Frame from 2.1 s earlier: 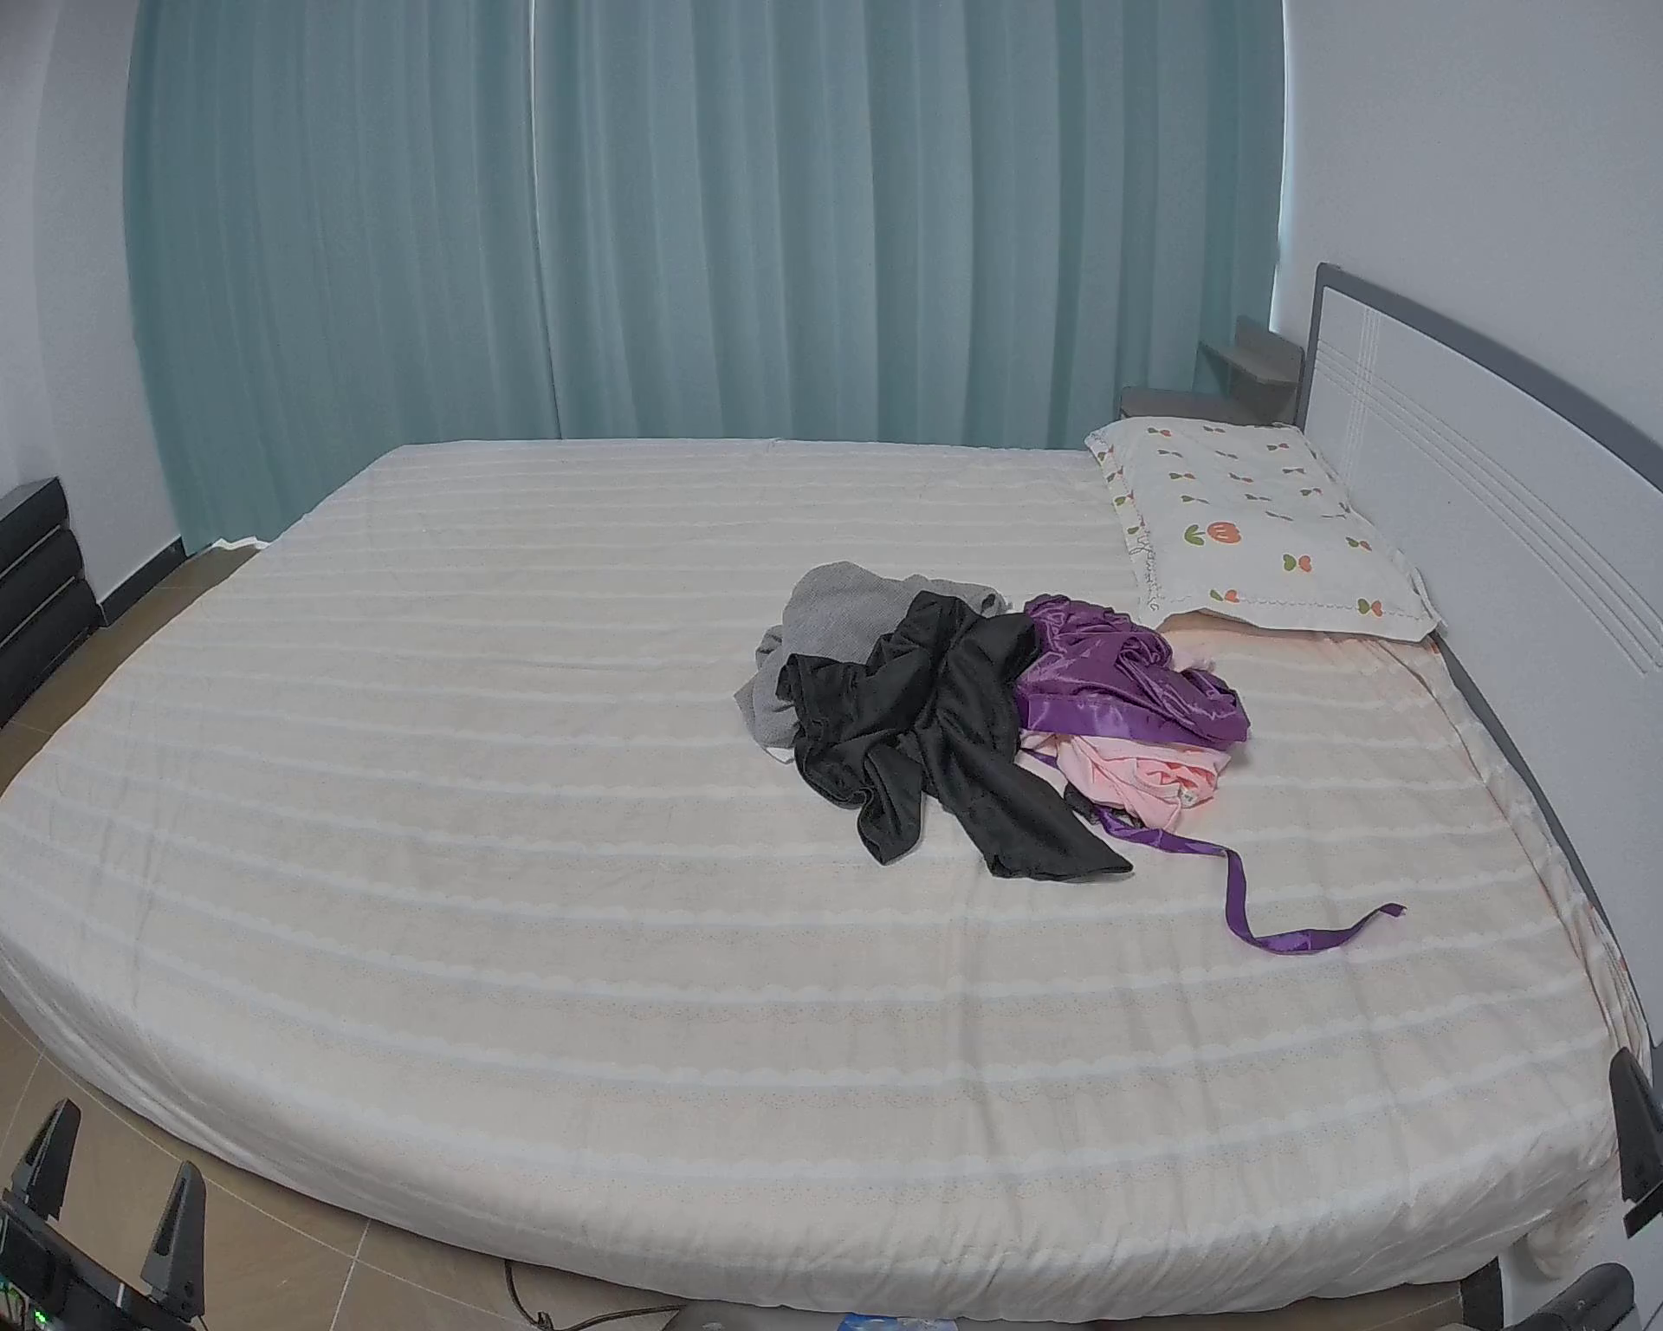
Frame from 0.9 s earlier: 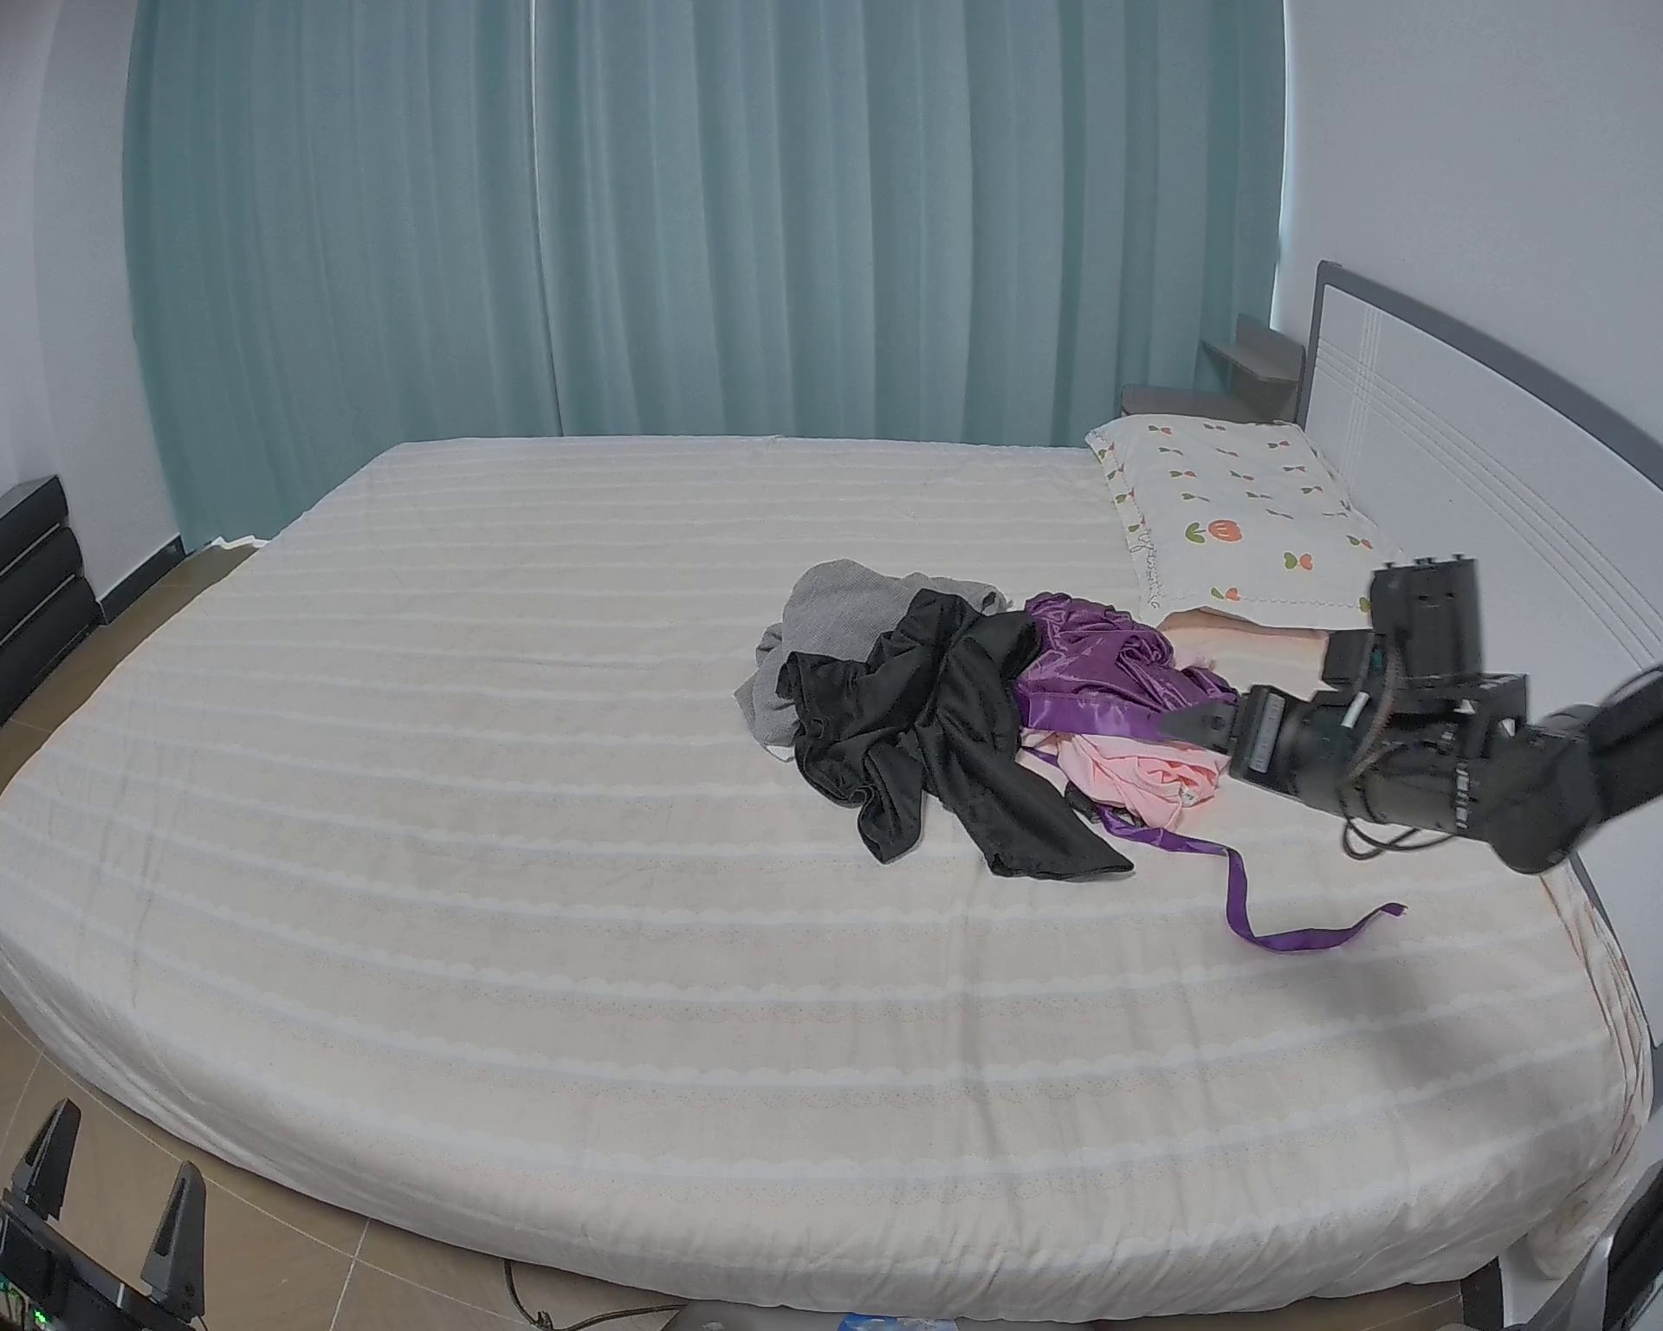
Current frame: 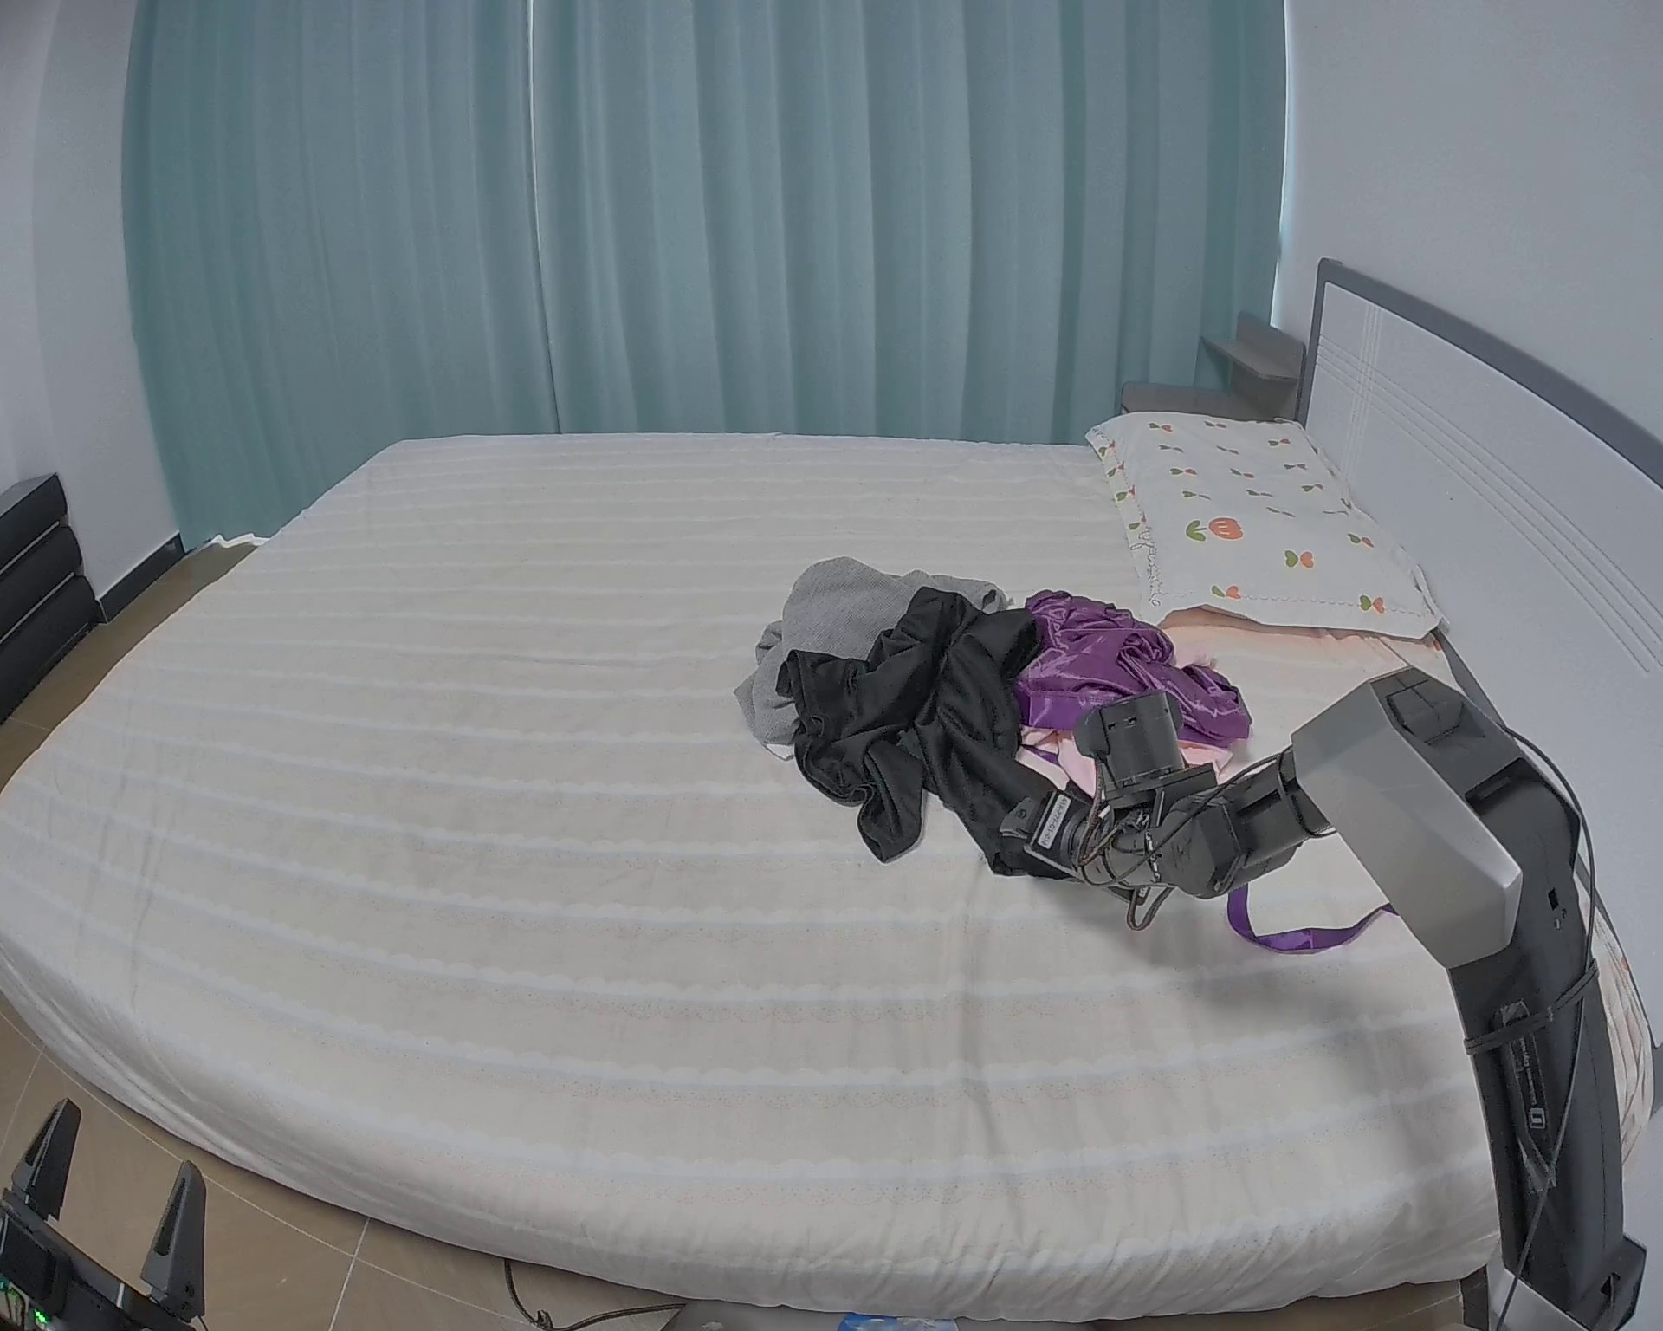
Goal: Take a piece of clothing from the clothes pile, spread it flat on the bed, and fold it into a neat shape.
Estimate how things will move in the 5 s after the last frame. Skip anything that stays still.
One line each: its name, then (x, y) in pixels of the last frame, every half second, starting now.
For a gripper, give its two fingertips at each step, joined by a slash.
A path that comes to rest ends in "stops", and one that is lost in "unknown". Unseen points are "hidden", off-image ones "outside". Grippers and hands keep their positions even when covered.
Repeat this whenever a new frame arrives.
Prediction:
black T-shirt: (941, 730) (937, 727) (934, 724) (972, 723) (1037, 725) (1071, 724) (1063, 723) (1063, 723) (1064, 720) (1068, 715) (1071, 707)
robot's left gripper: (78, 1107)/(193, 1168) (78, 1107)/(193, 1168) (78, 1107)/(193, 1168) (79, 1107)/(195, 1169) (36, 1044)/(130, 1115) (195, 950)/(301, 1015) (492, 959)/(620, 995) (774, 1025)/(906, 1051) (870, 1019)/(989, 1026) (873, 984)/(978, 961) (859, 959)/(937, 938)
robot's right gripper: (1013, 829)/(1101, 875) (1001, 814)/(1074, 855) (1036, 813)/(1041, 817) (1060, 738)/(1065, 743) (1145, 418)/(1149, 427) (1158, 330)/(1161, 340) (1149, 335)/(1152, 344) (1145, 334)/(1148, 343) (1156, 322)/(1160, 331) (1162, 313)/(1165, 323) (1169, 312)/(1173, 322)

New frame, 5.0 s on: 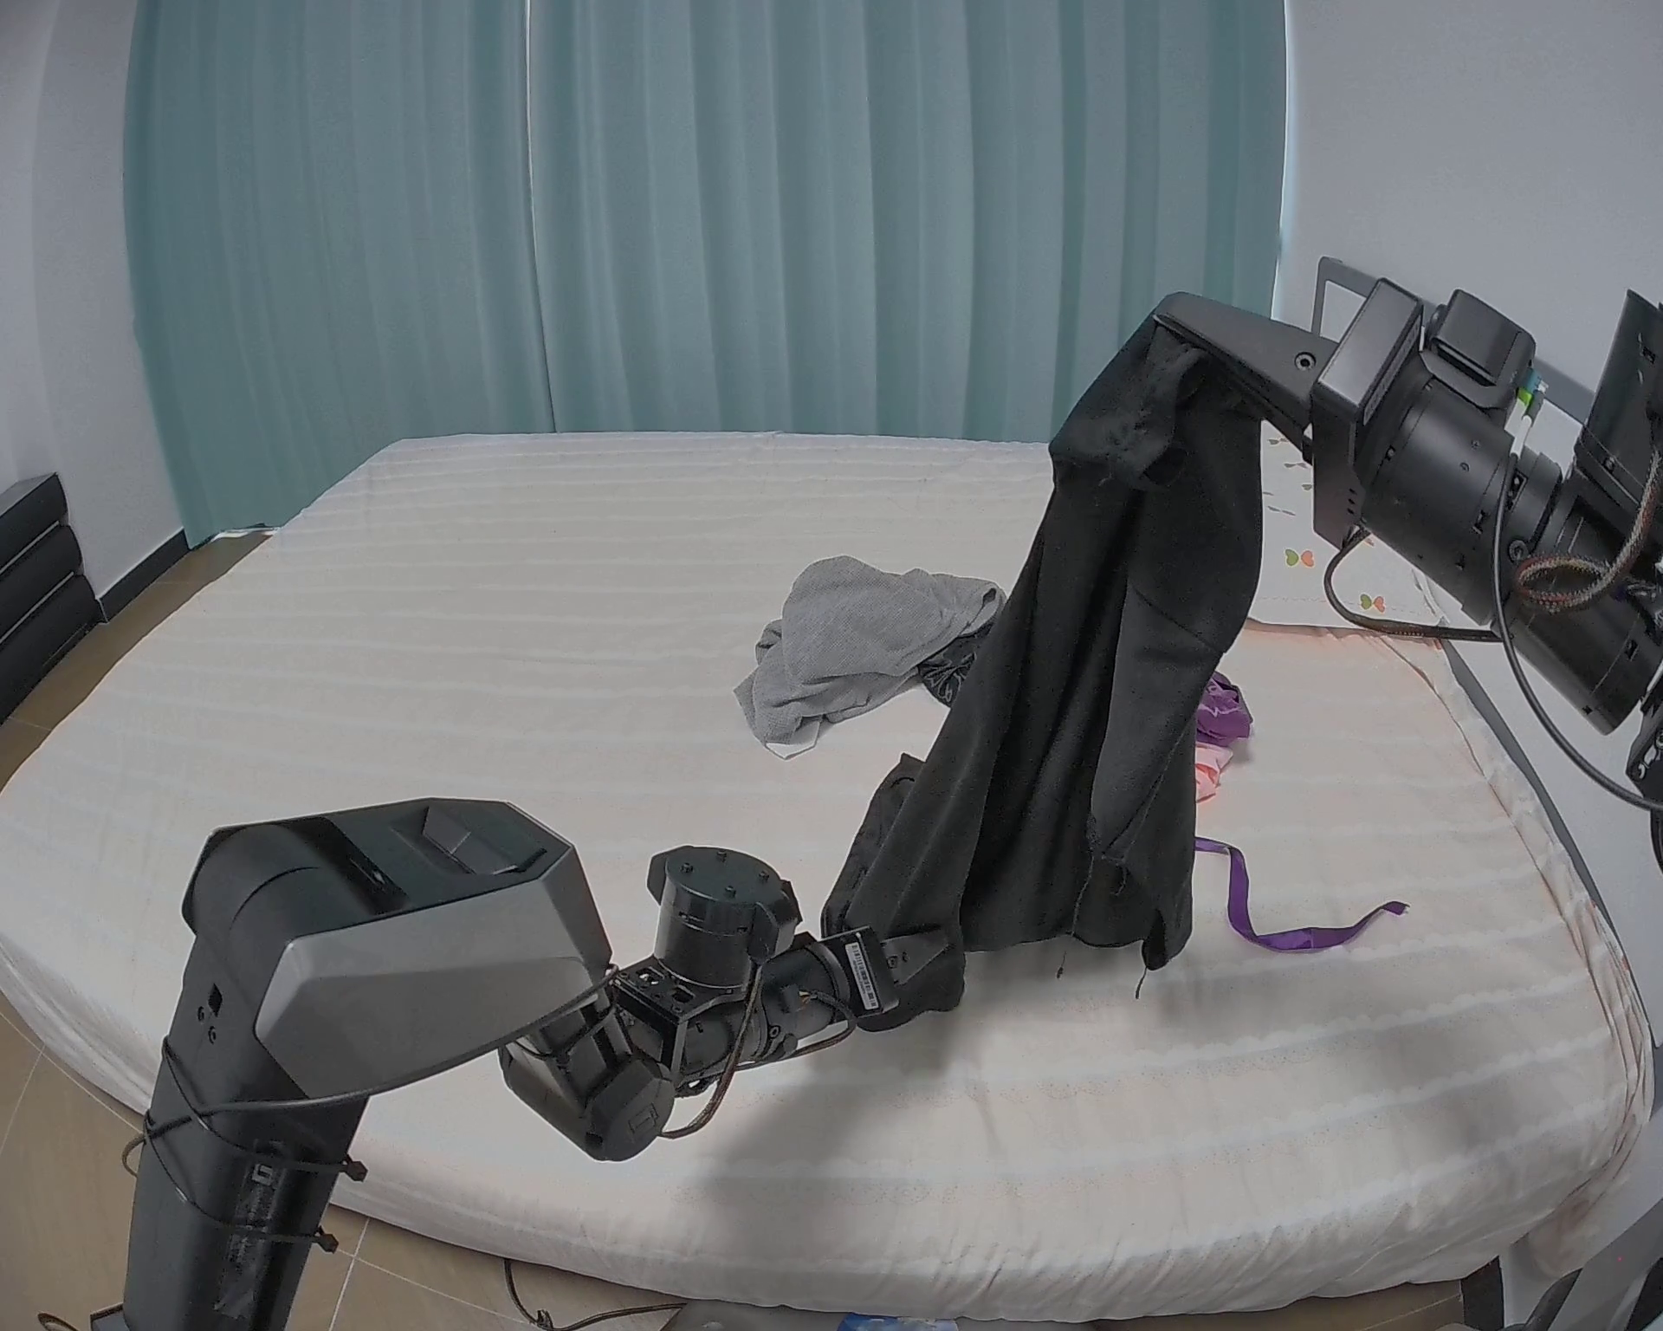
black T-shirt: (1071, 707) (1080, 761) (1046, 770) (932, 790) (865, 894) (878, 936) (864, 950) (859, 946) (894, 918) (891, 925) (878, 944)
robot's left gripper: (859, 959)/(937, 938) (842, 951)/(849, 949) (710, 833)/(717, 830) (540, 629)/(548, 624) (537, 763)/(544, 759) (545, 865)/(551, 860) (548, 882)/(554, 877) (532, 861)/(538, 856) (518, 831)/(525, 826) (512, 816)/(518, 811) (511, 815)/(518, 810)
robot's right gripper: (1169, 312)/(1173, 322) (1187, 336)/(1191, 345) (1219, 420)/(1223, 426) (1258, 430)/(1263, 436) (1235, 627)/(1240, 632) (1237, 735)/(1242, 739) (1219, 778)/(1224, 782) (1210, 778)/(1215, 782) (1242, 749)/(1247, 753) (1238, 726)/(1243, 730) (1233, 731)/(1238, 735)

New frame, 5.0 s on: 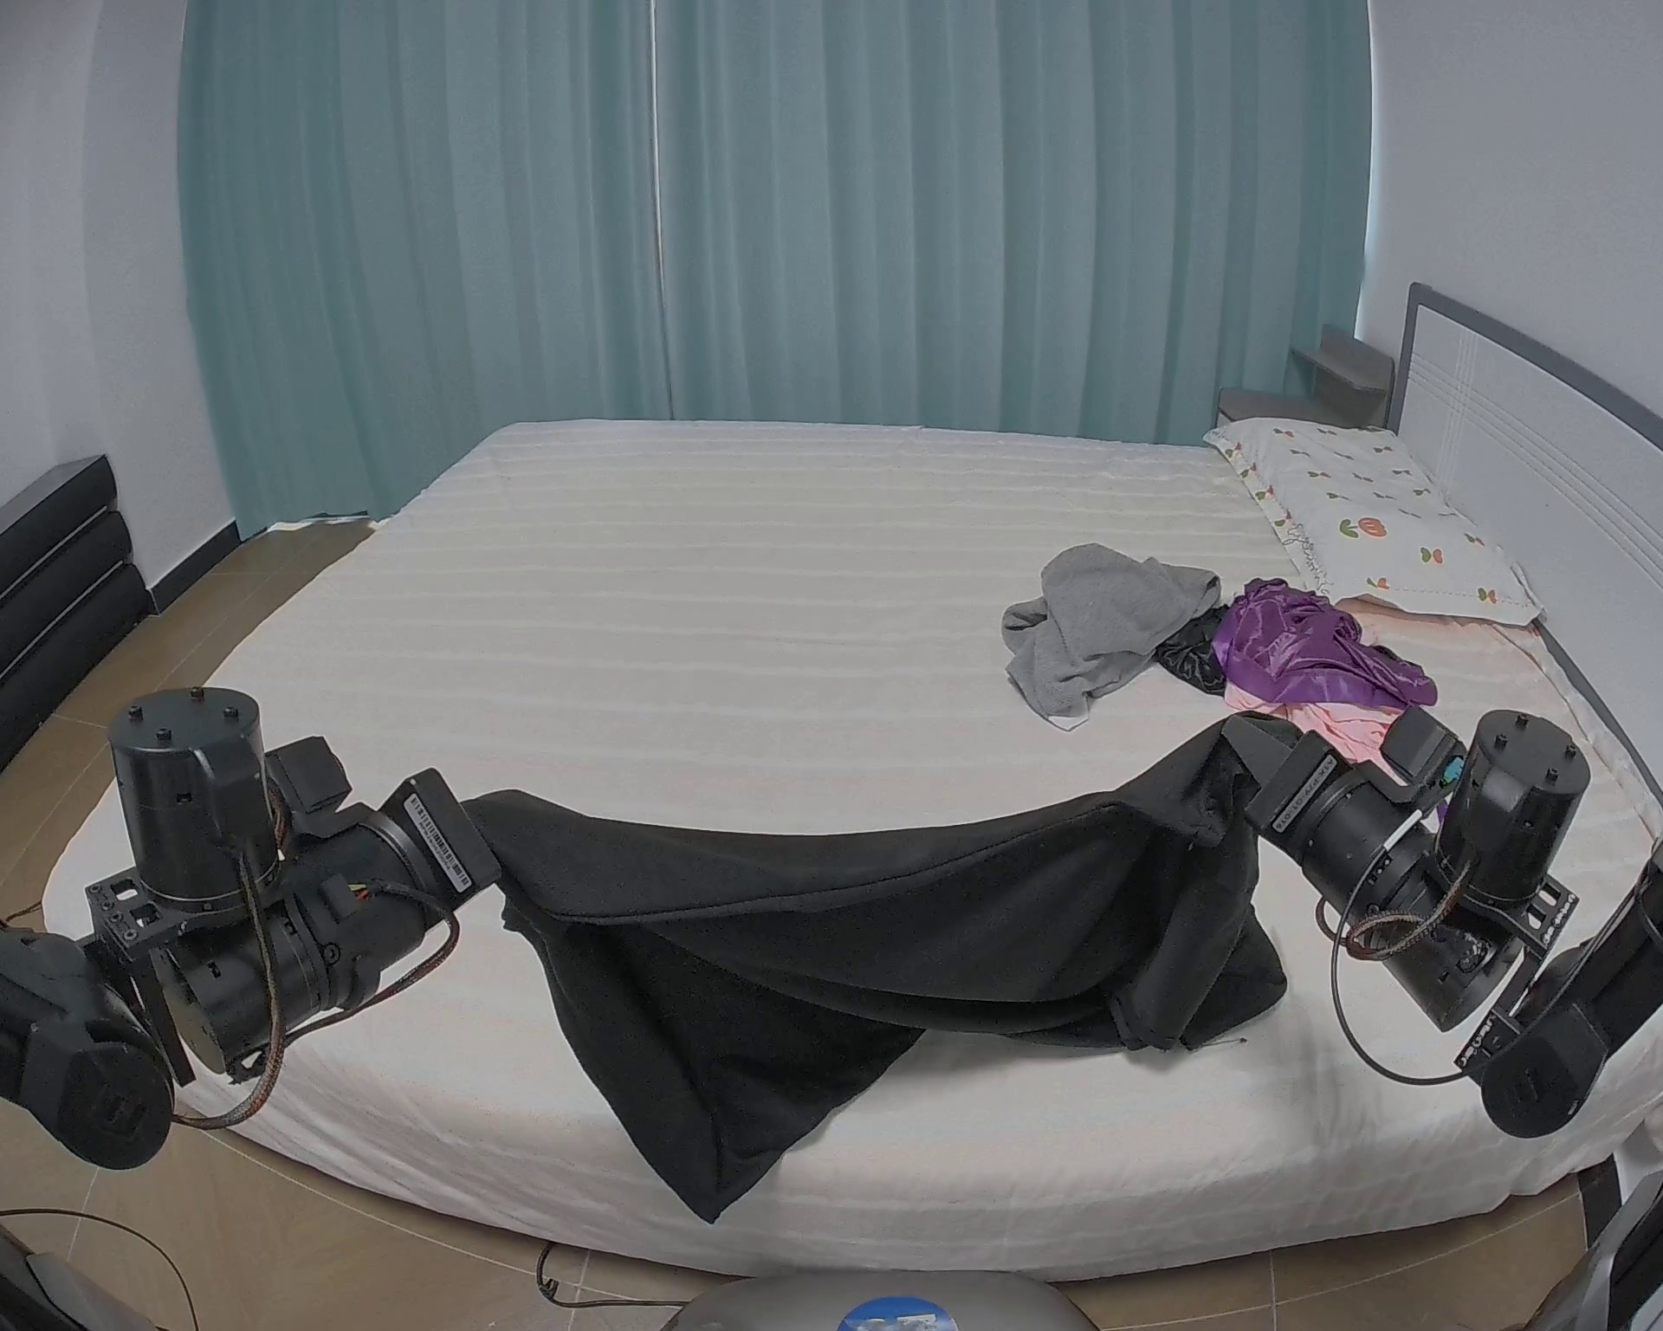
black T-shirt: (878, 944) (875, 946) (876, 934) (881, 893) (877, 812) (882, 808) (897, 868) (896, 948) (895, 998) stops
robot's left gripper: (511, 815)/(518, 810) (509, 814)/(515, 808) (503, 812)/(509, 807) (474, 778)/(480, 772) (411, 663)/(417, 656) (471, 602)/(478, 595) (563, 658)/(569, 653) (629, 775)/(634, 770) (608, 874)/(696, 807) (554, 915)/(635, 840) (544, 957)/(619, 870)
robot's right gripper: (1233, 731)/(1238, 735) (1234, 732)/(1239, 736) (1249, 725)/(1254, 729) (1328, 643)/(1332, 648) (1385, 491)/(1389, 497) (1254, 423)/(1260, 428) (1184, 510)/(1191, 514) (1111, 670)/(1117, 672) (1035, 779)/(1127, 808) (1093, 748)/(1173, 796) (1089, 839)/(1174, 875)

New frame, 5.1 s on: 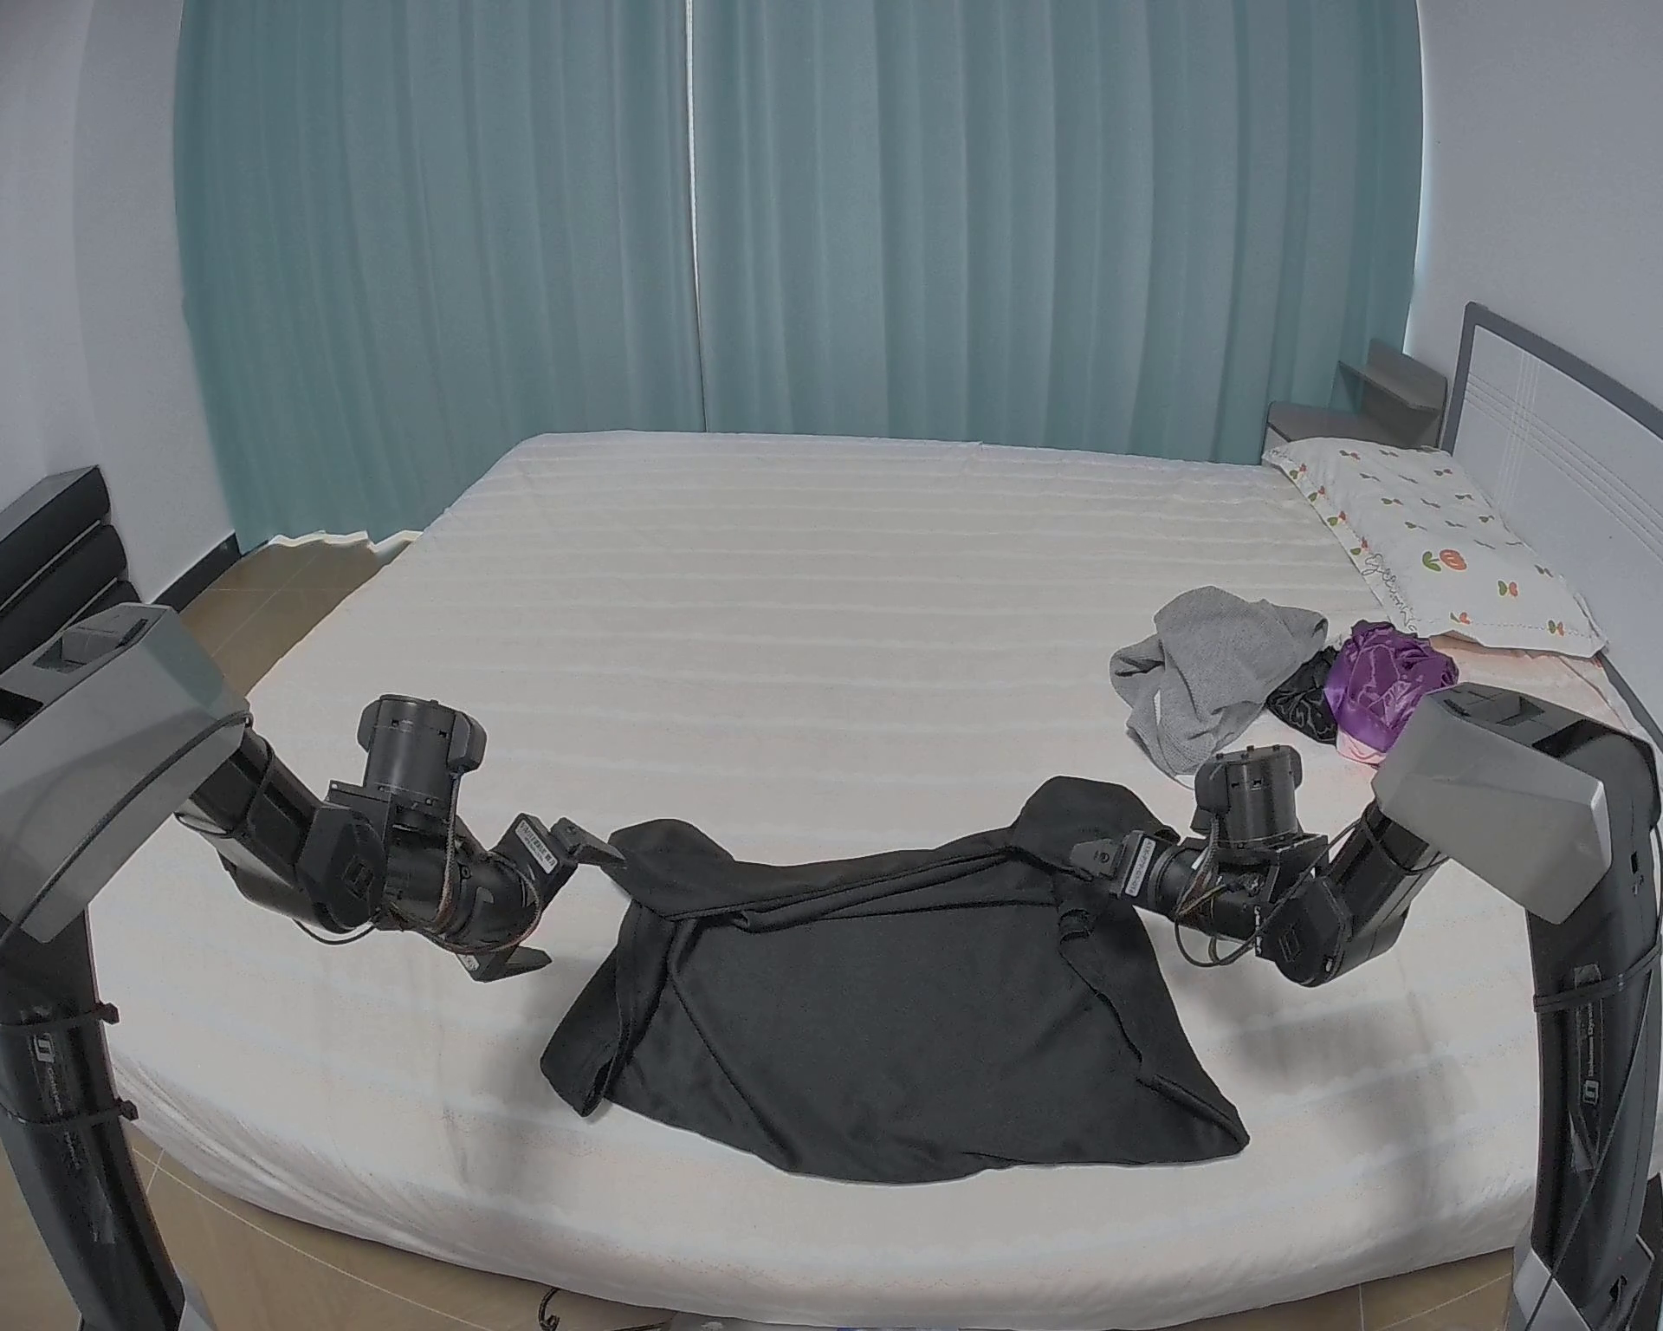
robot's left gripper: (546, 957)/(617, 866) (545, 977)/(611, 881) (544, 989)/(610, 896) (543, 995)/(611, 903) (544, 995)/(611, 903) (543, 996)/(611, 904) (541, 1013)/(619, 933) (549, 1052)/(661, 1016) (570, 1052)/(579, 1049) (501, 1041)/(508, 1038) (510, 1050)/(517, 1047)
robot's right gripper: (1080, 855)/(1167, 888) (1034, 874)/(1132, 887) (1039, 888)/(1104, 886) (1149, 833)/(1155, 833) (1207, 801)/(1218, 805) (1181, 782)/(1261, 831) (1192, 859)/(1271, 912) (1183, 902)/(1267, 950) (1179, 935)/(1265, 979) (1156, 995)/(1247, 1021) (1151, 1035)/(1199, 1042)

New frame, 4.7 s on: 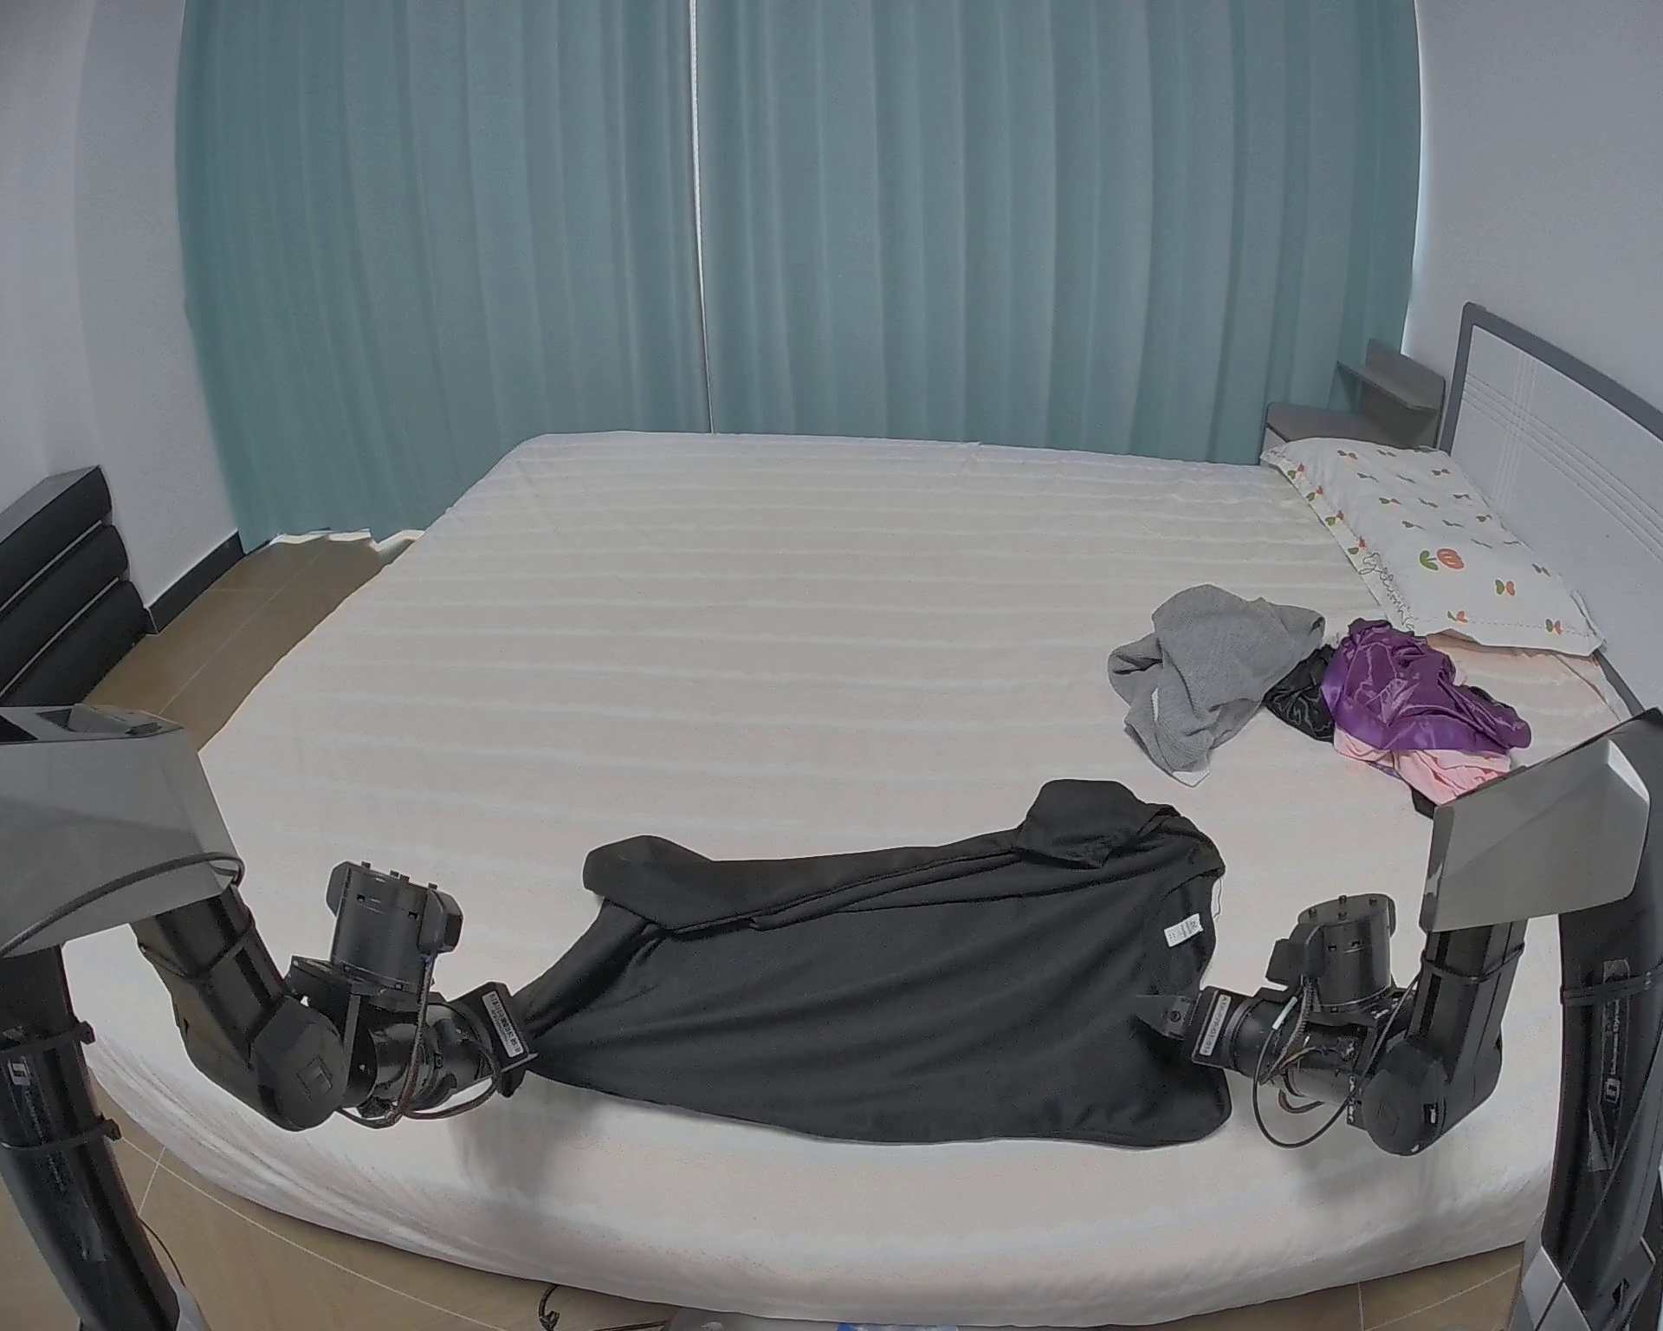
black T-shirt: (904, 980) (904, 982) (907, 964) (902, 938) (902, 938) (902, 938) (904, 944) (914, 970) (915, 994) (907, 1006) (907, 1006)
robot's left gripper: (504, 1047)/(510, 1044) (511, 1050)/(517, 1047) (513, 1026)/(519, 1022) (526, 1018)/(531, 1014) (528, 1029)/(533, 1025) (528, 1036)/(534, 1032) (528, 1037)/(534, 1033) (517, 1040)/(523, 1036) (492, 1097)/(499, 1095) (465, 1128)/(578, 1093) (484, 1048)/(582, 987)
robot's right gripper: (1139, 1004)/(1228, 1027) (1174, 1028)/(1180, 1029) (1175, 907)/(1180, 909) (1161, 857)/(1173, 865) (1141, 879)/(1209, 926) (1122, 982)/(1196, 1016) (1109, 1005)/(1150, 1021) (1182, 1026)/(1187, 1028) (1248, 1093)/(1254, 1093) (1195, 1106)/(1285, 1095) (1175, 1052)/(1261, 1060)

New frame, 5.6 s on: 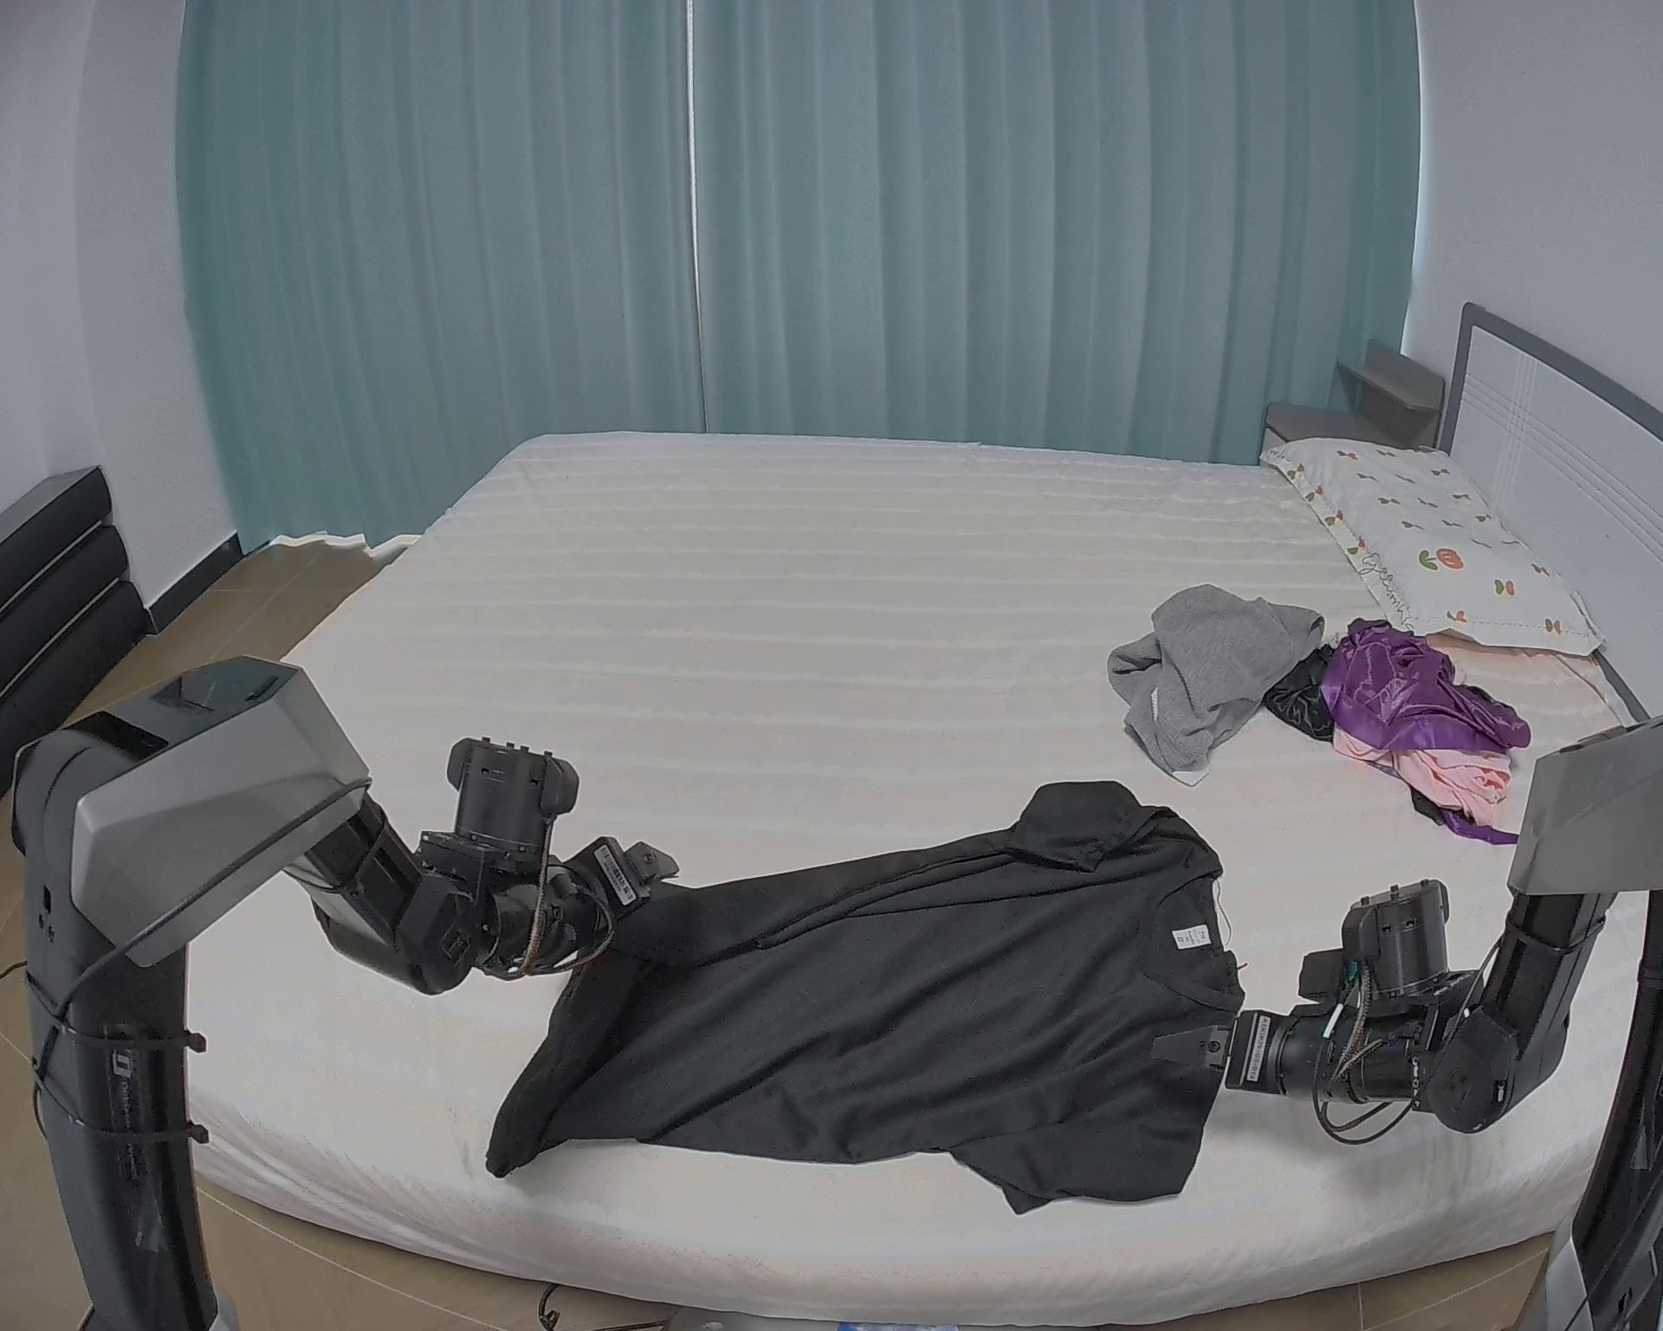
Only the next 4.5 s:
black T-shirt: (907, 1006) (907, 1006) (891, 1001) (850, 980) (844, 977) (844, 980) (844, 980) (850, 972) (865, 957) (868, 954)
robot's left gripper: (578, 933)/(668, 872) (552, 924)/(636, 867) (580, 809)/(584, 804) (534, 766)/(537, 761) (517, 769)/(520, 764) (518, 773)/(521, 768) (518, 774)/(521, 769) (519, 772)/(521, 767) (518, 747)/(520, 742) (527, 806)/(559, 751)
robot's right gripper: (1158, 1048)/(1243, 1065) (1159, 1045)/(1245, 1062) (1152, 1018)/(1237, 1037) (1122, 883)/(1203, 919) (1106, 795)/(1190, 827) (1122, 786)/(1202, 811) (1127, 820)/(1173, 828) (1165, 752)/(1170, 753) (1183, 698)/(1188, 700) (1140, 741)/(1206, 766)

